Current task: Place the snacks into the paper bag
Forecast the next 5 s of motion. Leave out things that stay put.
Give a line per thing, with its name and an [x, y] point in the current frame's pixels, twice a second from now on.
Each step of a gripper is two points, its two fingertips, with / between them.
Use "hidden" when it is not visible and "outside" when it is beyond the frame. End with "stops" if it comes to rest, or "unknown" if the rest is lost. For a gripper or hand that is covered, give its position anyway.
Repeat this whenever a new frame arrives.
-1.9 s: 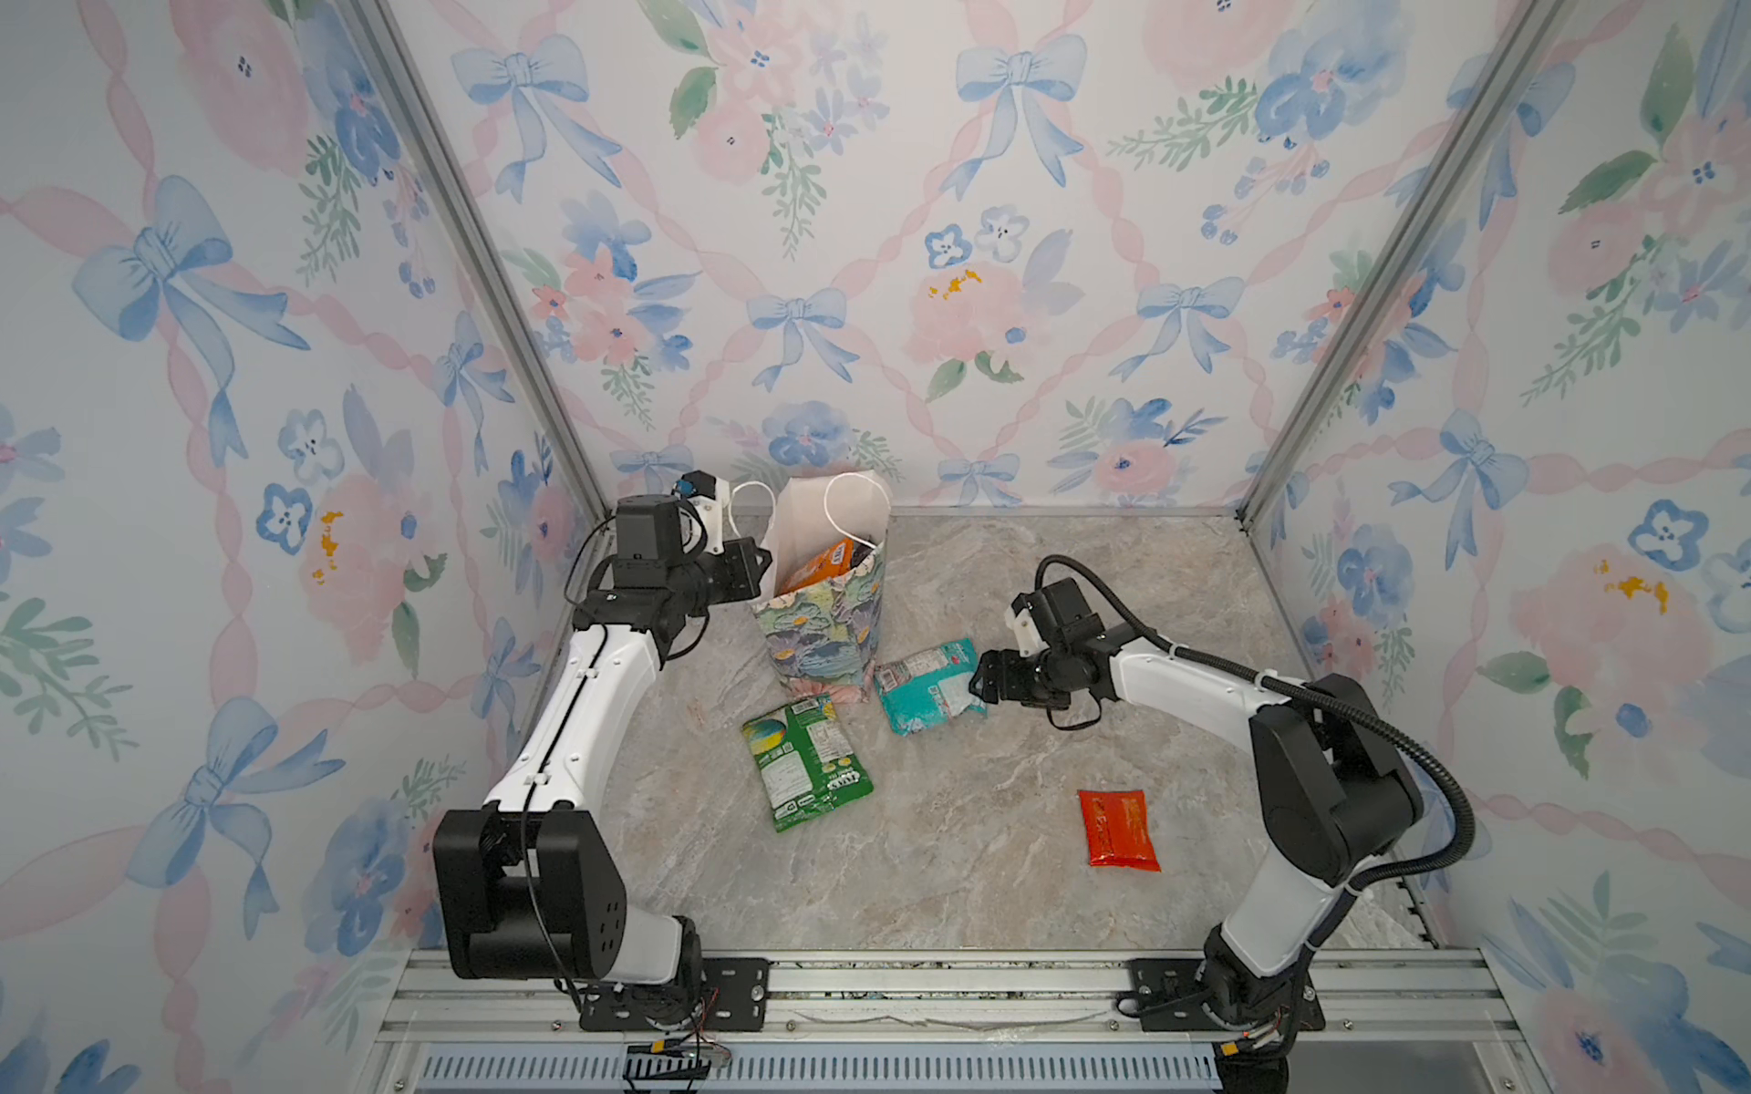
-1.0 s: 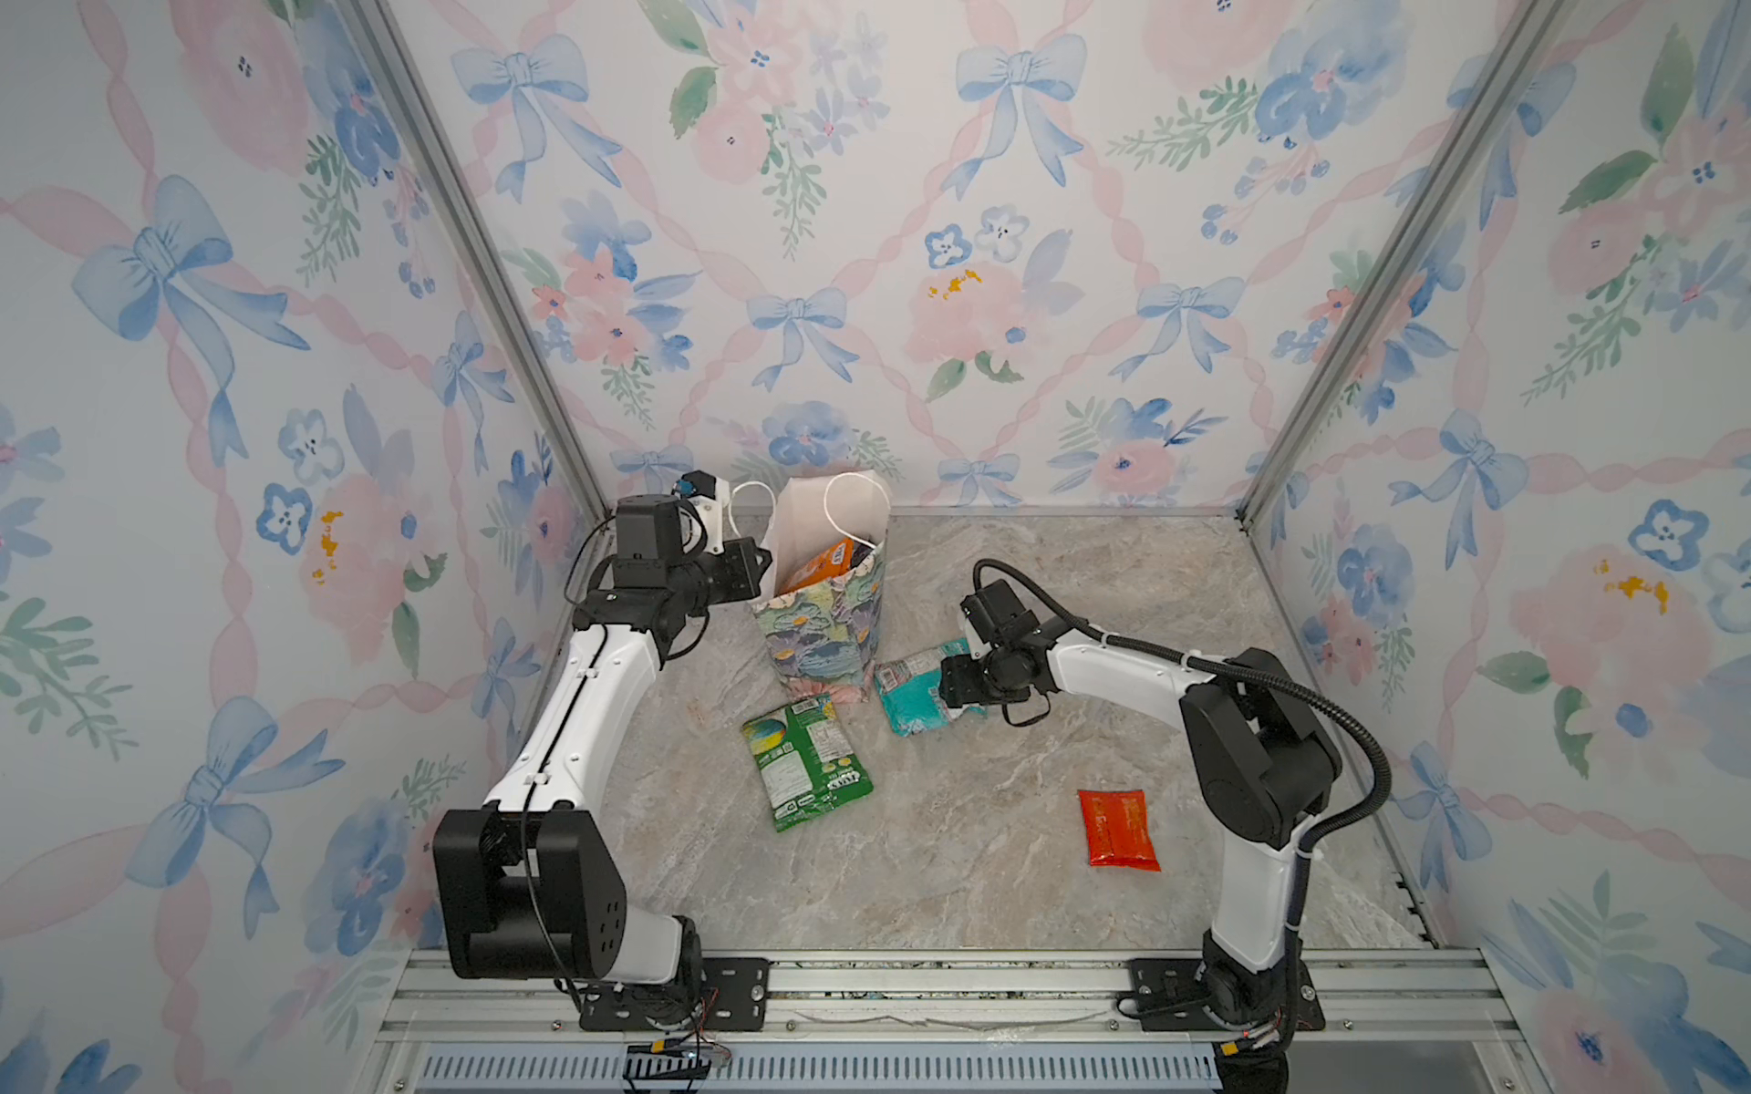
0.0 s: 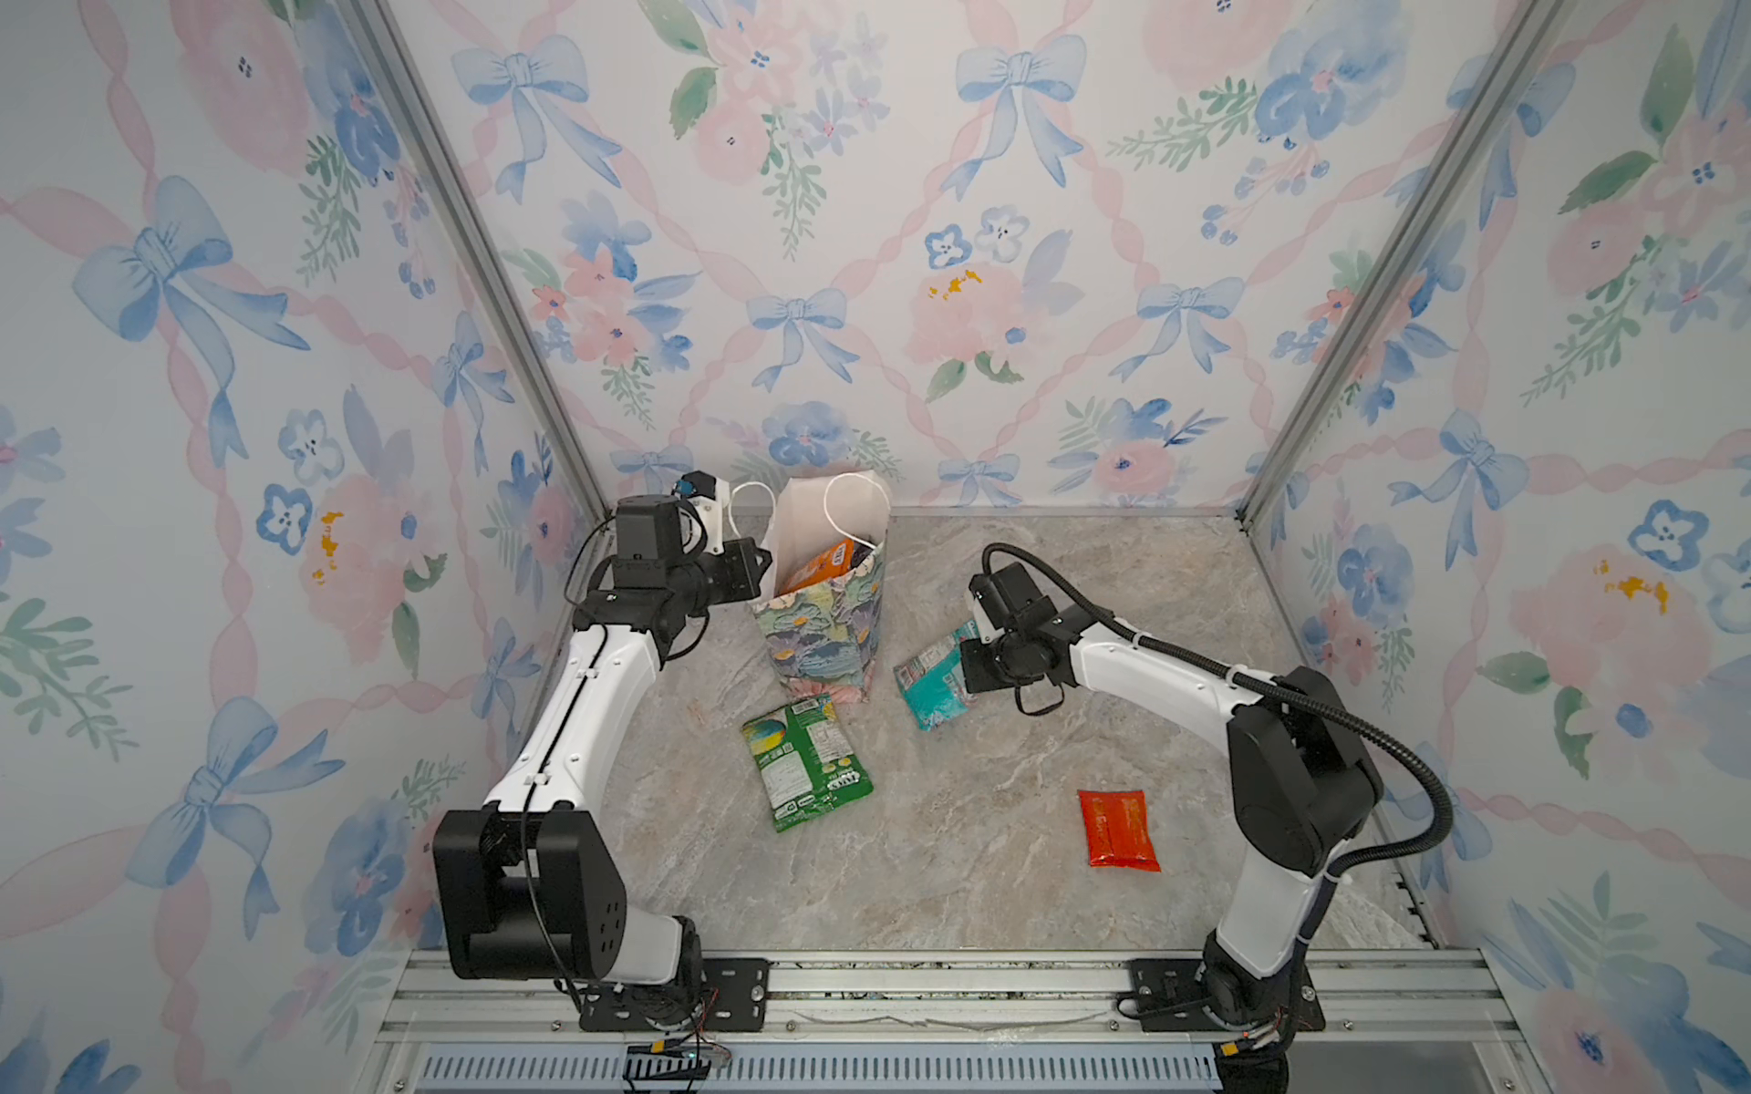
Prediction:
teal snack packet: [941, 676] [953, 611] [920, 572] [858, 513] [846, 445] [845, 420] [829, 427] [836, 475] [831, 509] [824, 541] [816, 566]
robot's right gripper: [971, 670]/[974, 670] [986, 601]/[987, 600] [957, 588]/[958, 587] [891, 519]/[893, 518] [885, 435]/[886, 435] [895, 407]/[896, 407] [864, 435]/[865, 435] [863, 481]/[864, 480] [872, 499]/[873, 497] [868, 524]/[868, 523] [839, 526]/[872, 489]

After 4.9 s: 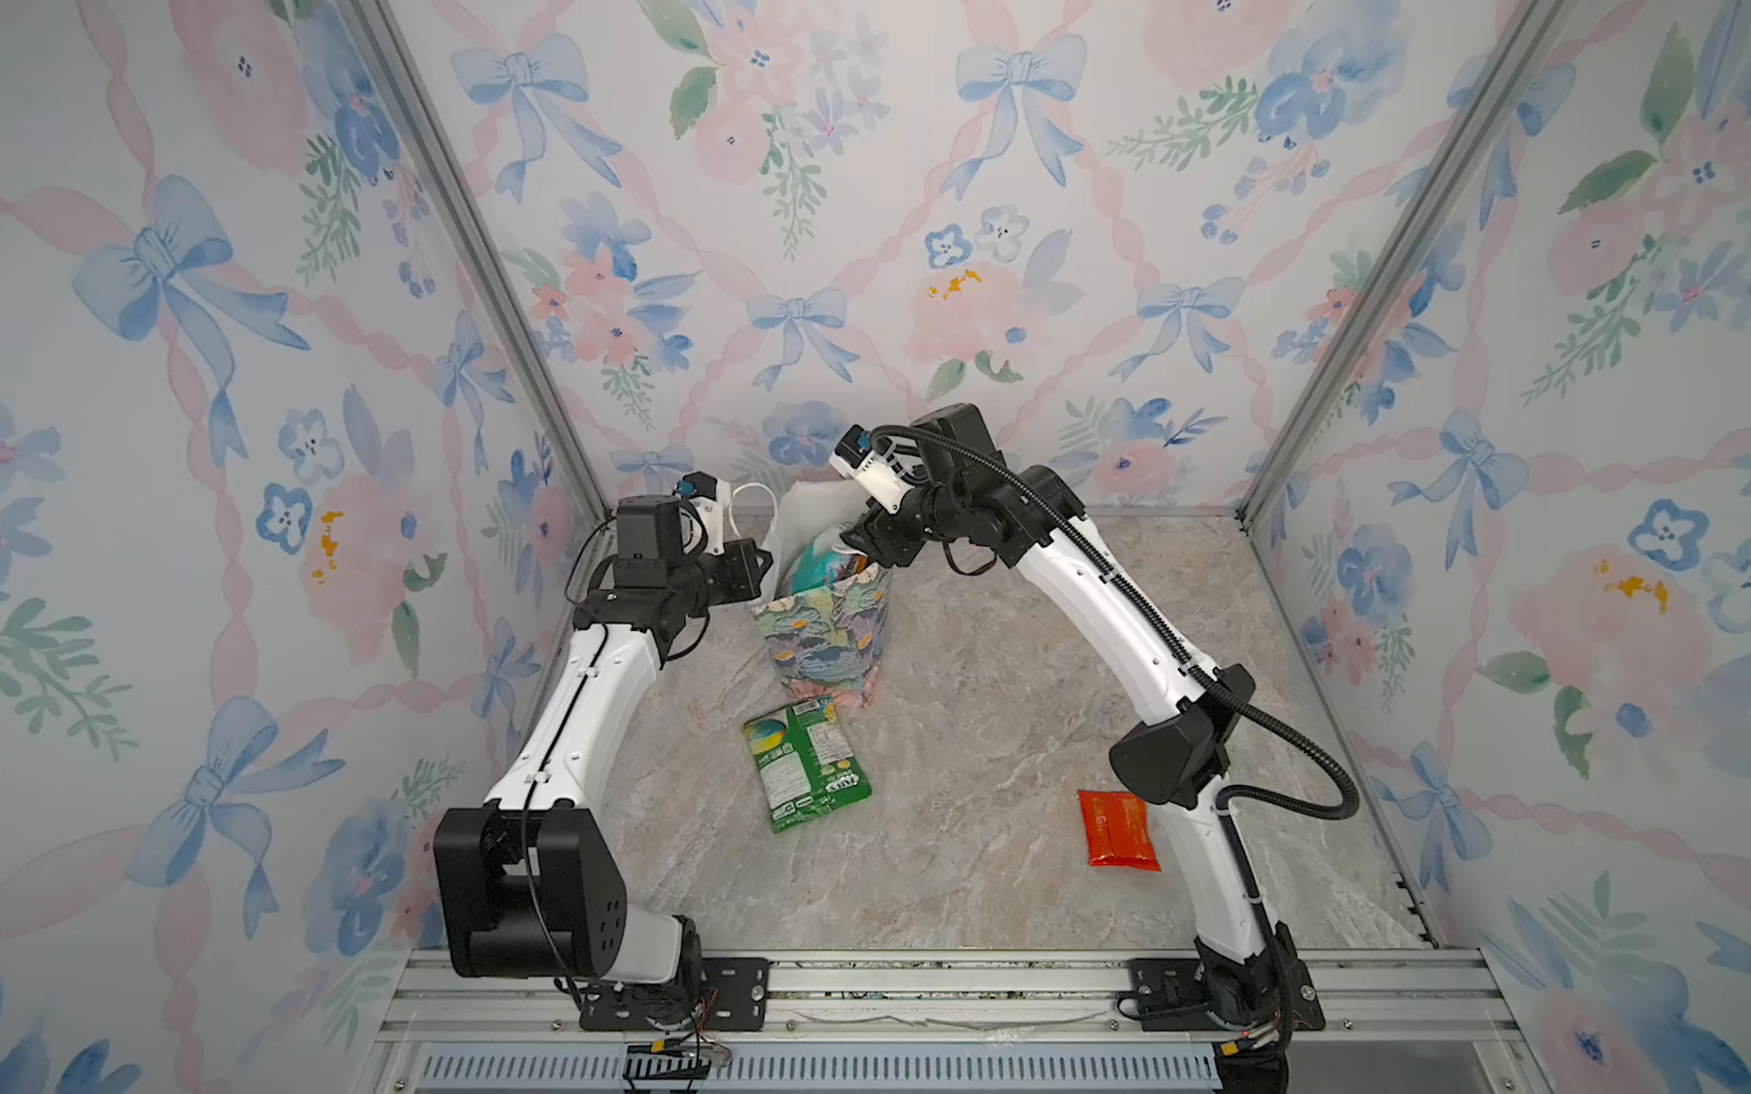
green snack packet: [807, 760] [807, 760] [807, 760] [807, 760] [807, 760] [806, 760] [802, 760] [804, 763] [861, 770] [936, 719] [942, 625]
robot's right gripper: [844, 538]/[868, 506] [844, 480]/[901, 441] [913, 565]/[973, 538] [895, 706]/[944, 692] [848, 750]/[886, 739] [818, 756]/[855, 744] [817, 762]/[845, 753] [829, 755]/[830, 755] [881, 765]/[883, 765] [953, 714]/[954, 714] [1005, 596]/[1007, 596]

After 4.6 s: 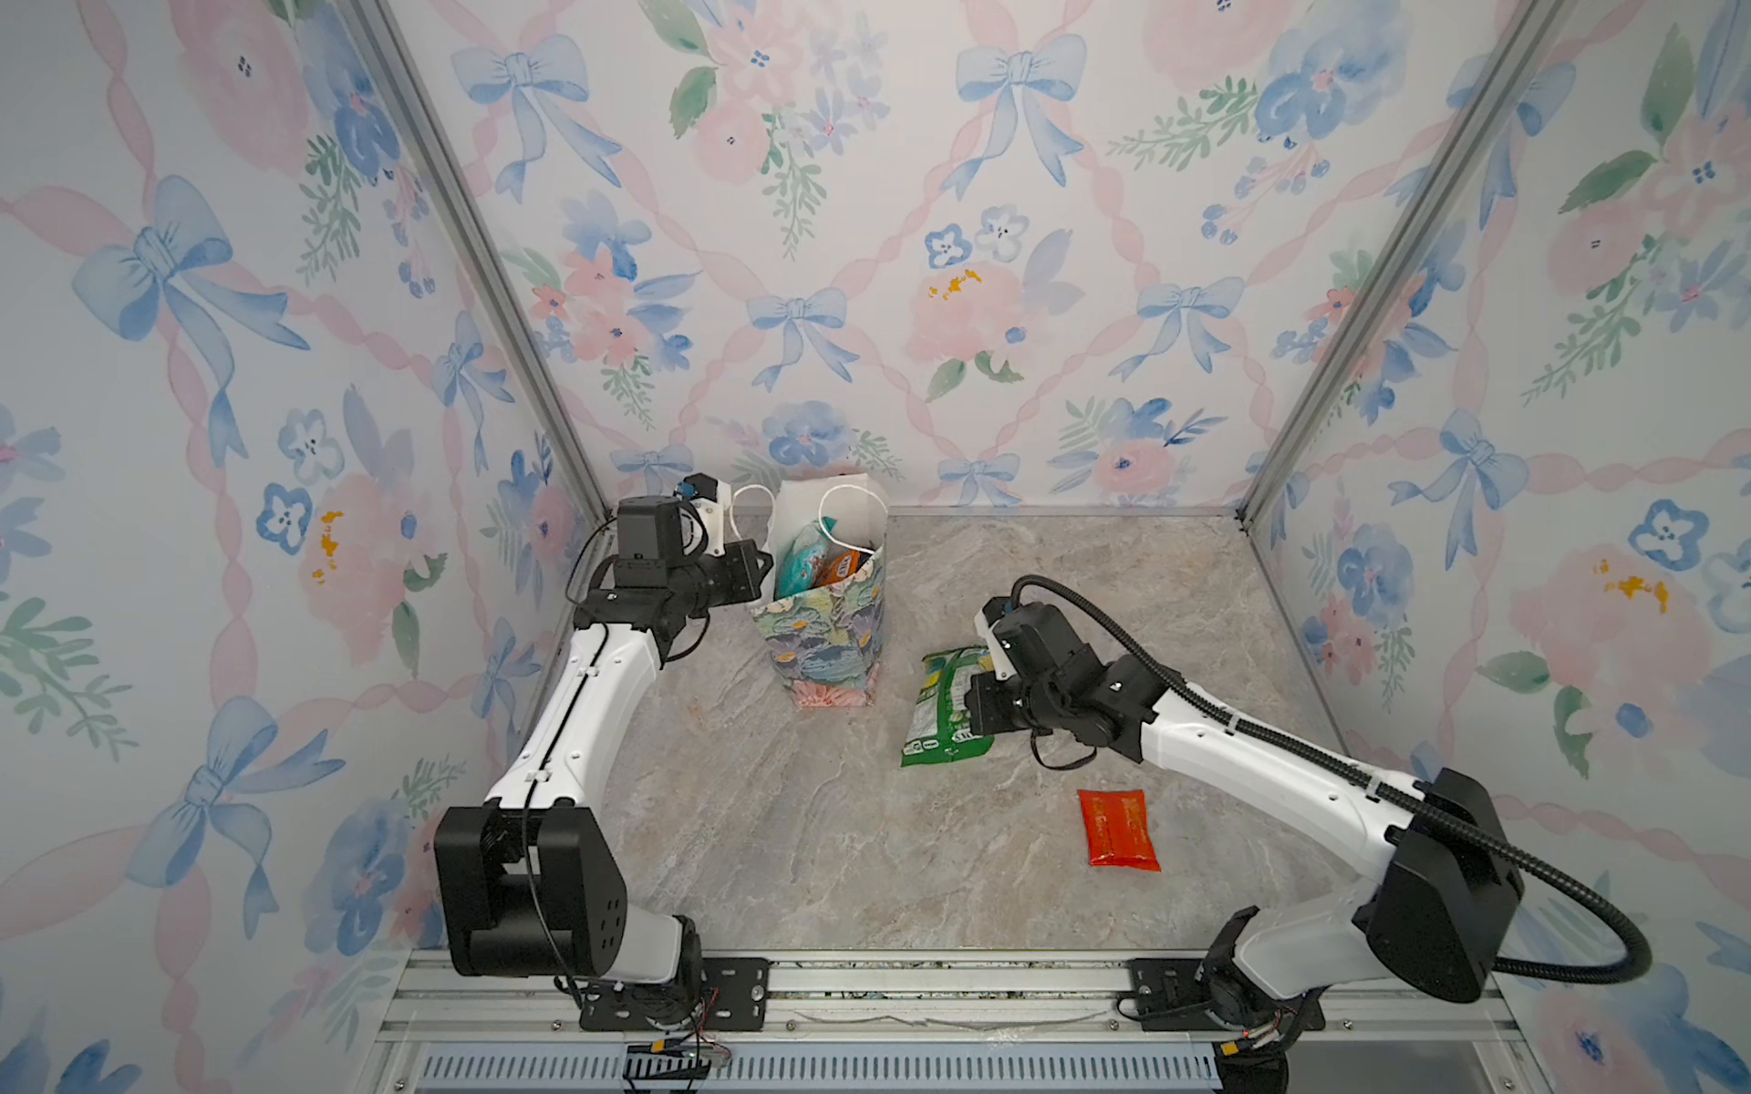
green snack packet: [952, 706] [939, 605] [927, 505] [914, 405] [859, 436] [822, 465] [835, 485] [832, 507] [823, 520] [815, 525] [821, 545]
robot's right gripper: [968, 700]/[969, 700] [1004, 566]/[1005, 566] [975, 465]/[977, 465] [932, 398]/[934, 398] [879, 416]/[880, 415] [835, 467]/[837, 467] [854, 473]/[855, 473] [848, 502]/[849, 501] [839, 511]/[840, 510] [830, 516]/[831, 516] [839, 544]/[840, 543]

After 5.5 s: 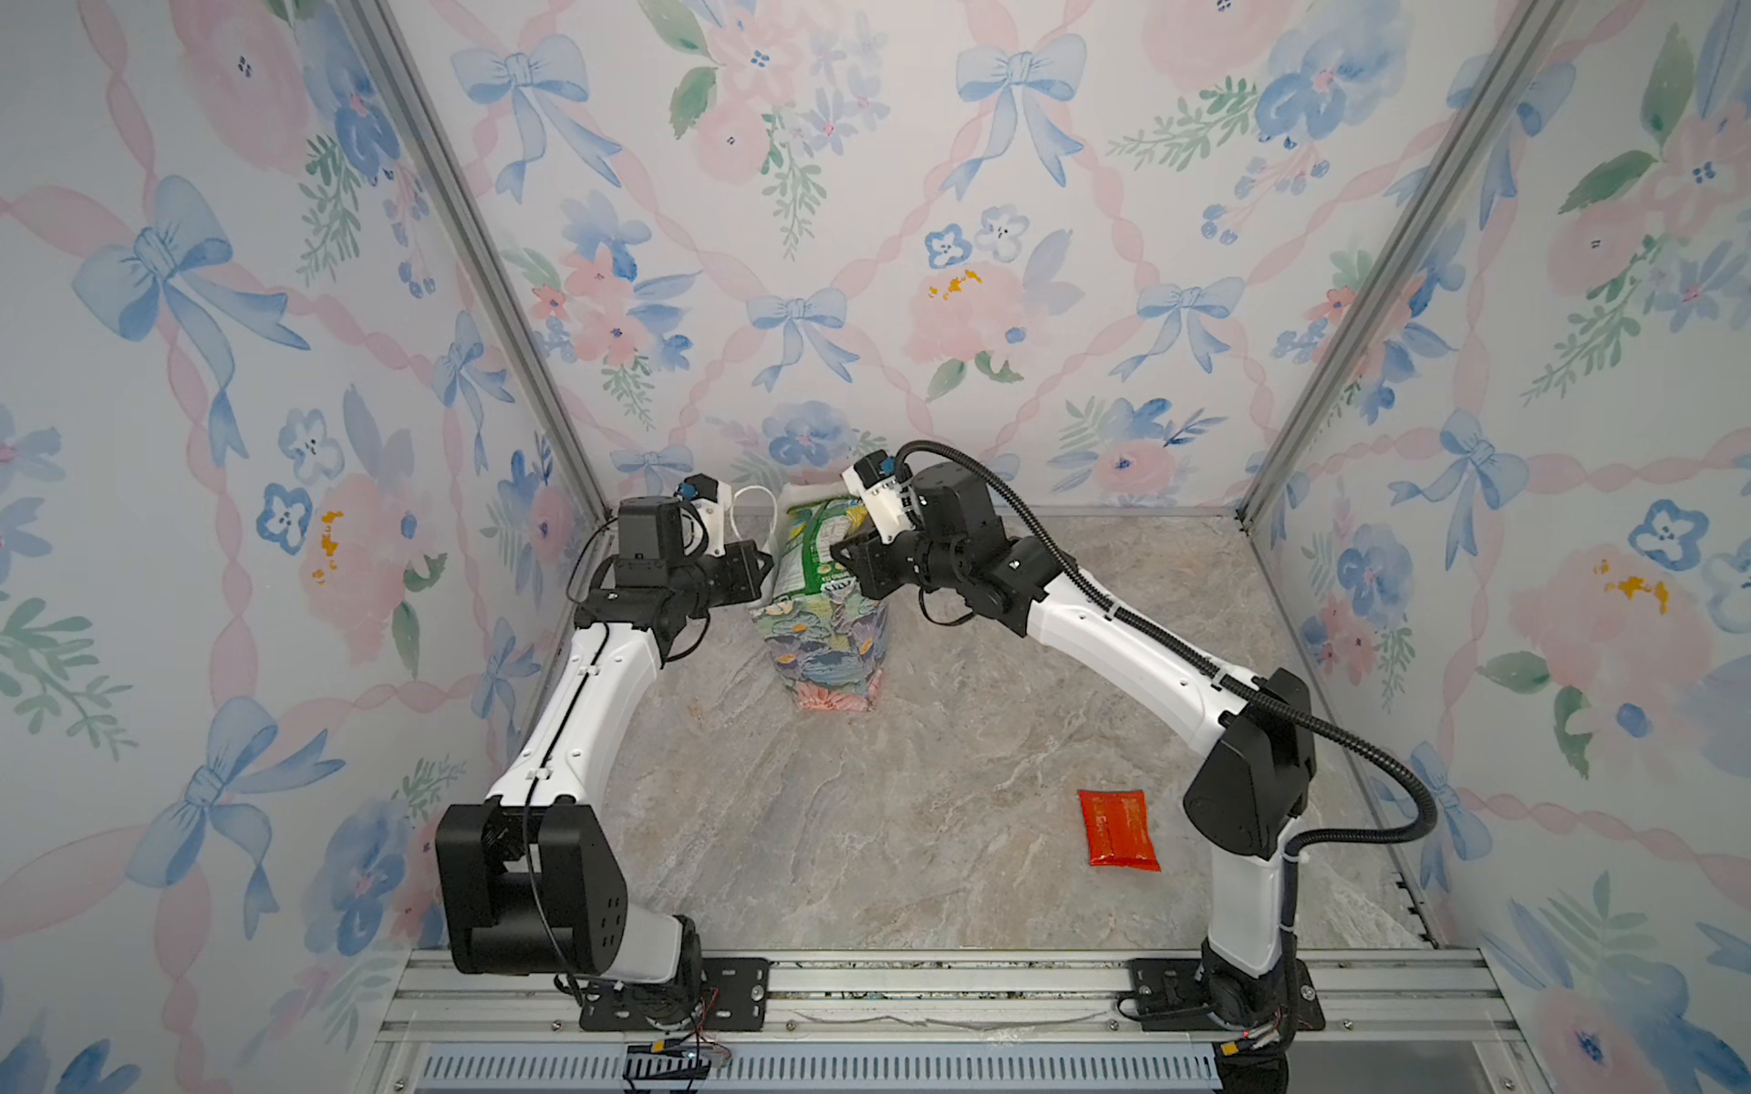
red snack packet: [1116, 829] [1116, 829] [1116, 829] [1116, 829] [1116, 829] [1116, 829] [1116, 828] [1116, 820] [1092, 749] [971, 547] [875, 454]
robot's right gripper: [830, 551]/[834, 549] [833, 503]/[888, 485] [962, 510]/[1026, 503] [1070, 721]/[1138, 731] [1086, 790]/[1148, 814] [1095, 799]/[1148, 820] [1111, 814]/[1155, 832] [1114, 812]/[1130, 819] [1096, 744]/[1100, 746] [976, 537]/[980, 537] [882, 442]/[886, 441]

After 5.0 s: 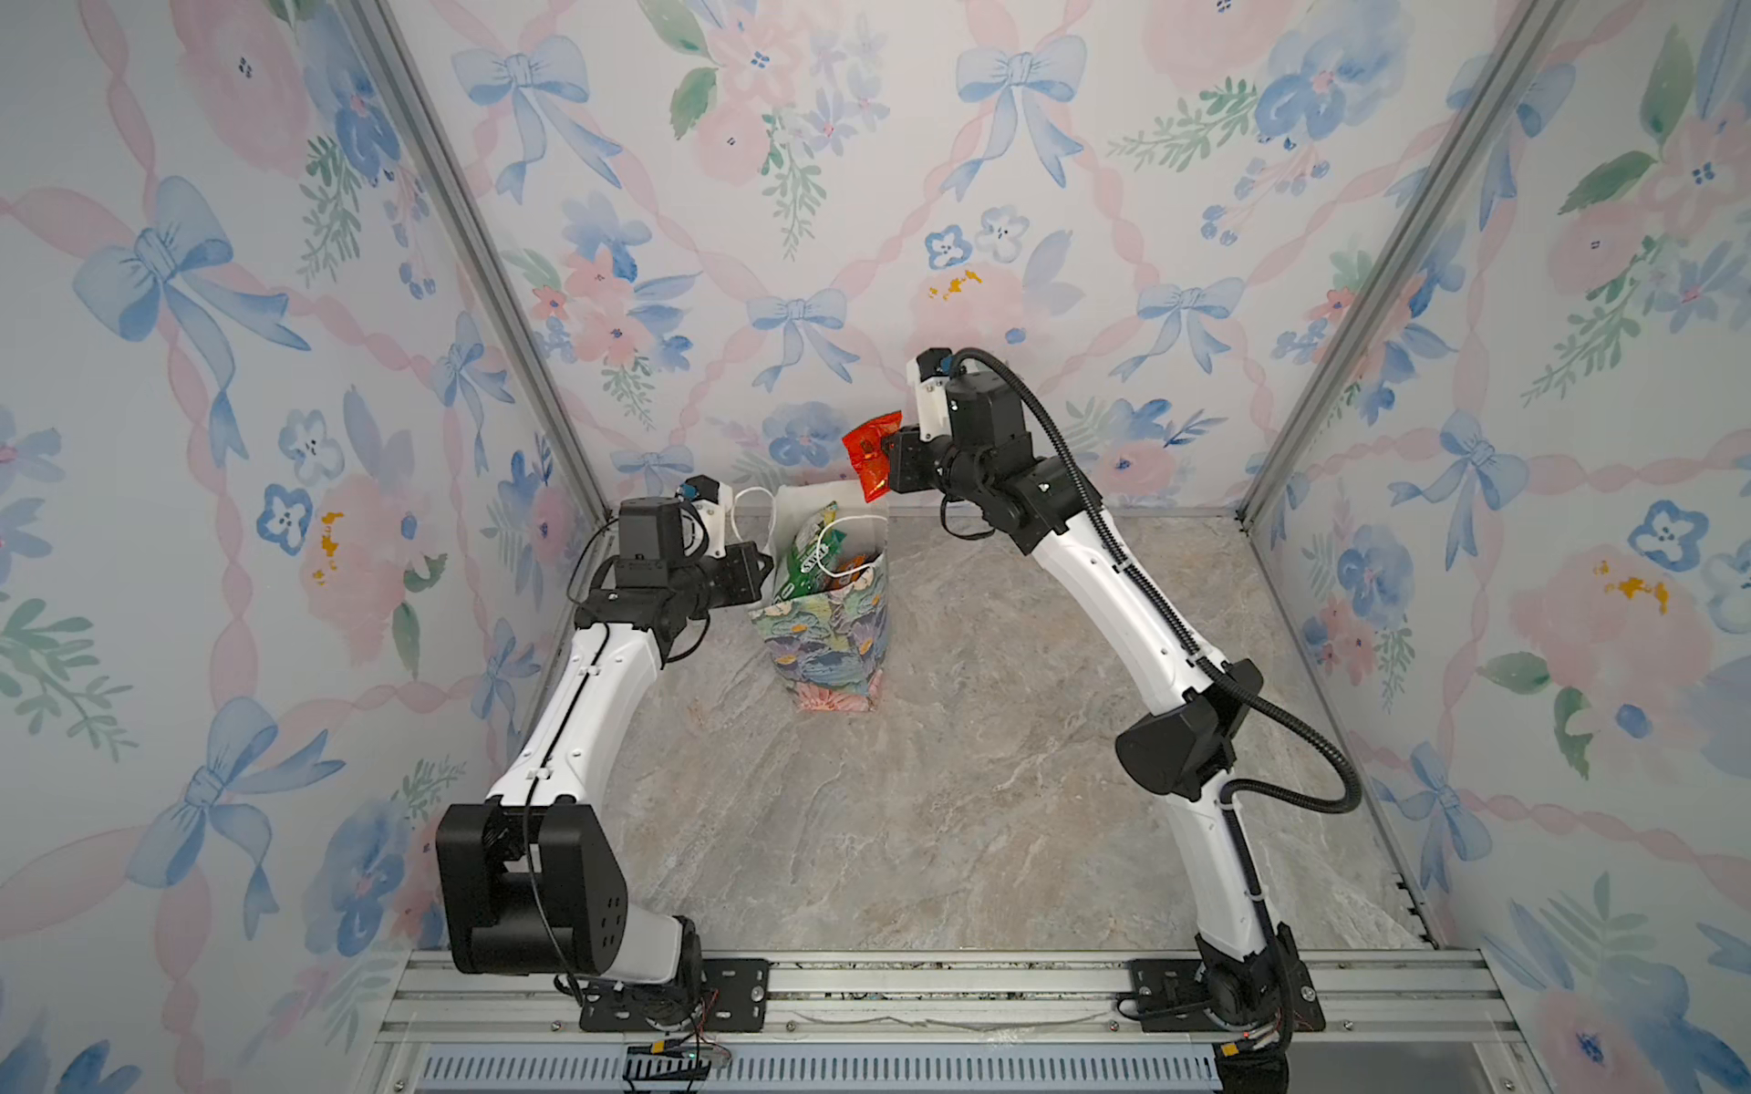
green snack packet: [813, 558] [812, 561] [809, 567] [807, 572] [808, 571] [810, 569] [800, 568] [785, 566] [769, 566] stops
red snack packet: [875, 454] [833, 481] [810, 514] [823, 535] [836, 544] [859, 558] [844, 554] [829, 550] [813, 542] stops
robot's left gripper: [773, 562]/[773, 562] [774, 562]/[774, 562] [774, 563]/[774, 563] [774, 563]/[774, 563] [775, 562]/[775, 562] [775, 563]/[775, 563] [755, 565]/[797, 557] [732, 534]/[790, 528] [705, 517]/[767, 510] [768, 527]/[816, 521] [707, 505]/[768, 500]
robot's right gripper: [882, 442]/[886, 441] [821, 473]/[825, 472] [810, 504]/[813, 503] [827, 527]/[830, 526] [812, 528]/[856, 513] [825, 471]/[886, 452] [887, 531]/[949, 514] [996, 492]/[1060, 489] [1032, 496]/[1093, 500] [1007, 499]/[1067, 504] [954, 510]/[1012, 511]

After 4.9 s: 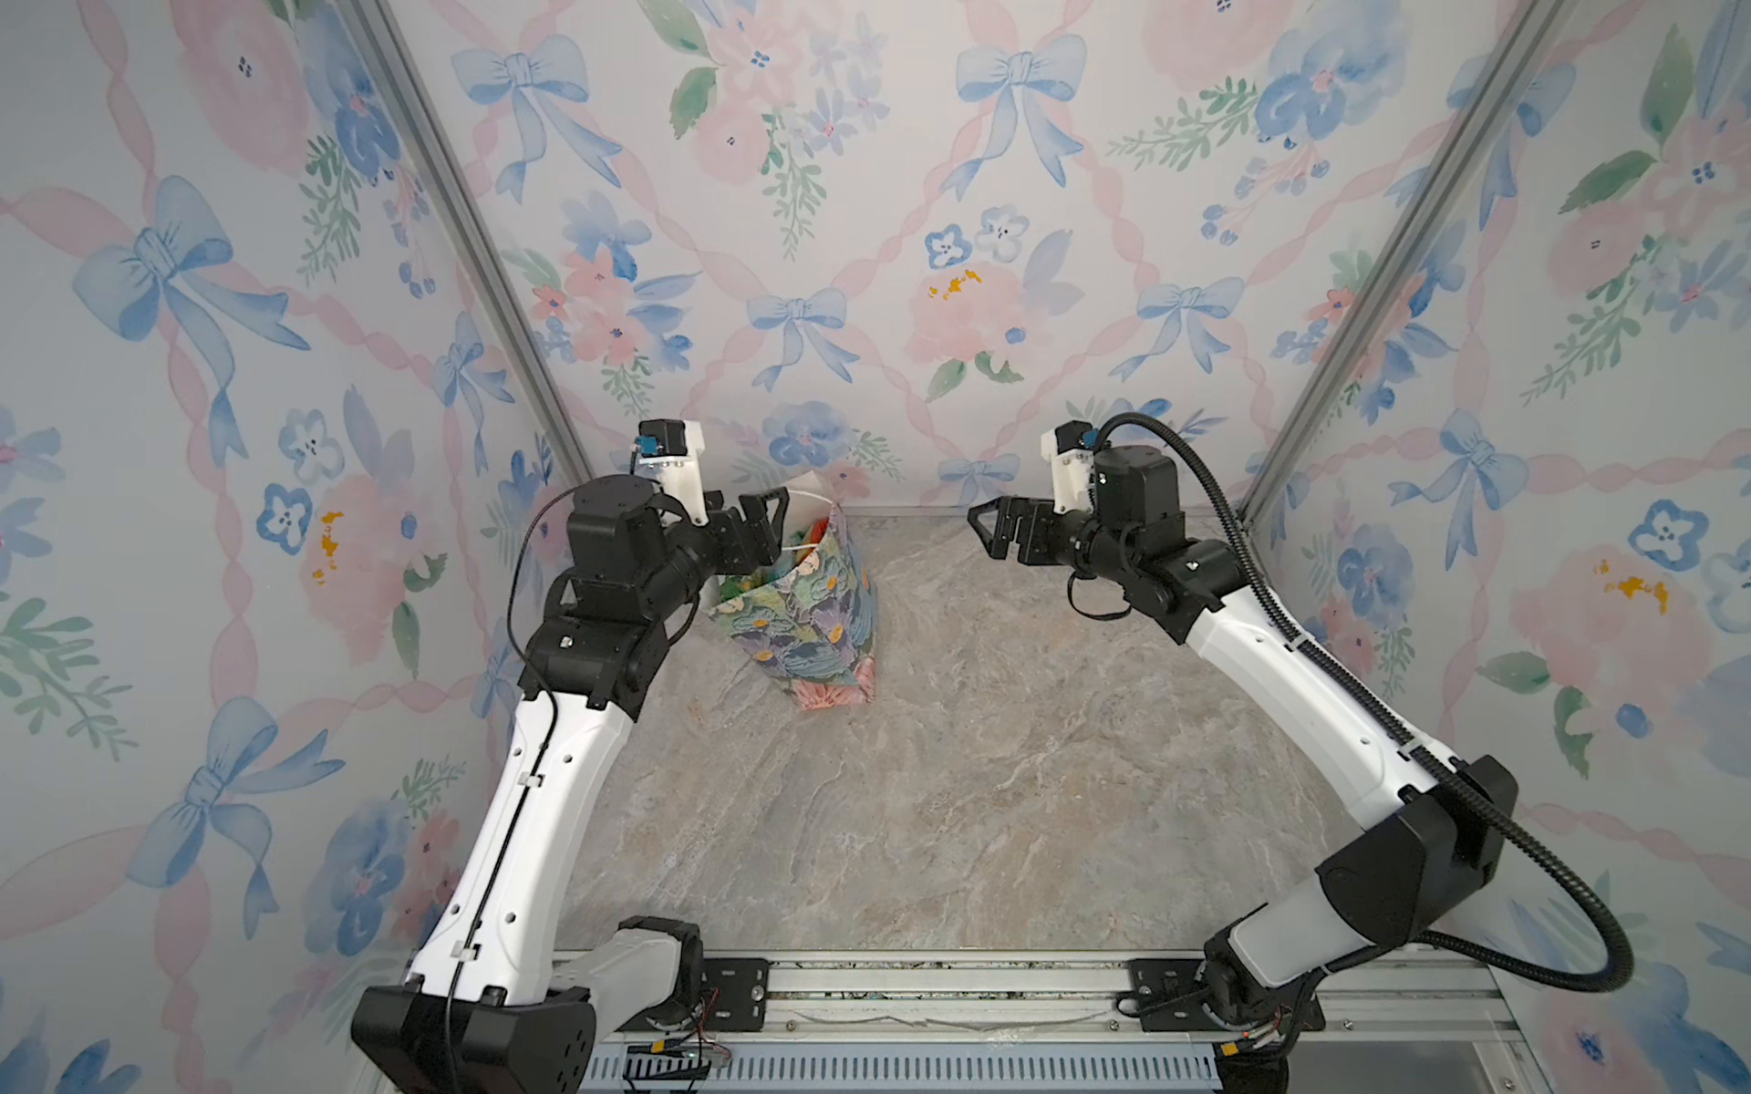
green snack packet: [766, 566] [747, 566] [747, 566] [747, 566] [764, 564] [781, 562] [793, 561] [804, 558] [832, 552] [862, 558] [867, 569]
red snack packet: [813, 542] [813, 544] [813, 544] [813, 544] [826, 547] [840, 551] [850, 551] [857, 550] [870, 547] [889, 544] [897, 563]
floral paper bag: [802, 596] [796, 593] [796, 593] [796, 593] [811, 592] [826, 591] [836, 591] [846, 589] [856, 588] [884, 593] [886, 602]
robot's left gripper: [727, 498]/[785, 494] [640, 577]/[690, 557] [668, 592]/[701, 574] [695, 586]/[710, 577] [737, 567]/[737, 567] [770, 563]/[770, 563] [785, 565]/[785, 565] [798, 561]/[798, 561] [821, 550]/[821, 550] [857, 555]/[857, 555] [854, 562]/[854, 562]
robot's right gripper: [969, 515]/[1027, 517] [857, 510]/[914, 499] [822, 520]/[870, 508] [818, 535]/[865, 522] [837, 516]/[886, 504] [844, 511]/[889, 502] [872, 514]/[912, 505] [881, 520]/[894, 516] [884, 523]/[886, 522] [898, 521]/[900, 521] [895, 530]/[916, 526]

